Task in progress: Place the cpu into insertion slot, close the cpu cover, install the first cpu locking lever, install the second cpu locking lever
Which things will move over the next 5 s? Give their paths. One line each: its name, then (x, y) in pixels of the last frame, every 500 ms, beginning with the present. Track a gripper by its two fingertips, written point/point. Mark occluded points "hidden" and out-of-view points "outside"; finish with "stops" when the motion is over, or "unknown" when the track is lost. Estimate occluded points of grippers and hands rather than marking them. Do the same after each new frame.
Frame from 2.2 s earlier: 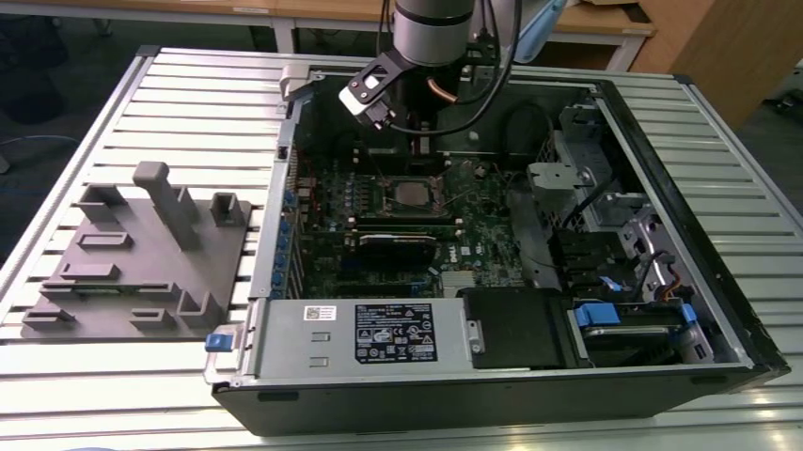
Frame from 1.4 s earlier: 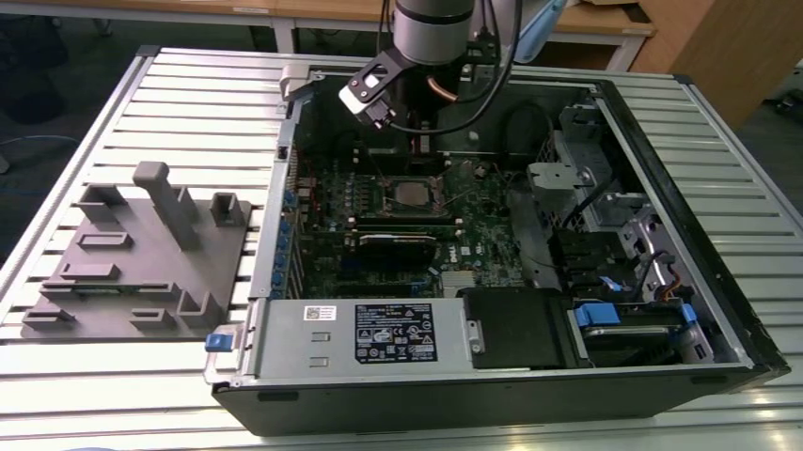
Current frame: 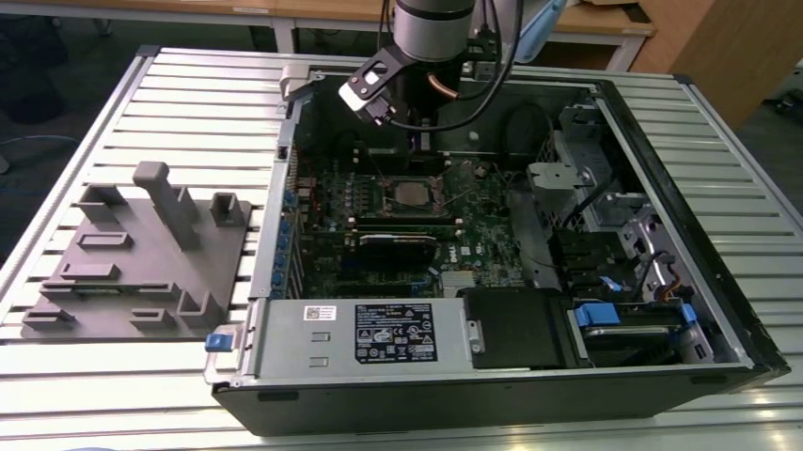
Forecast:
gripper: (415, 171)/(415, 171) (415, 171)/(415, 171) (417, 171)/(417, 171) (423, 171)/(423, 171) (424, 169)/(424, 169) (424, 167)/(424, 167) (424, 167)/(424, 167) (424, 167)/(424, 167) (427, 167)/(427, 167) stops

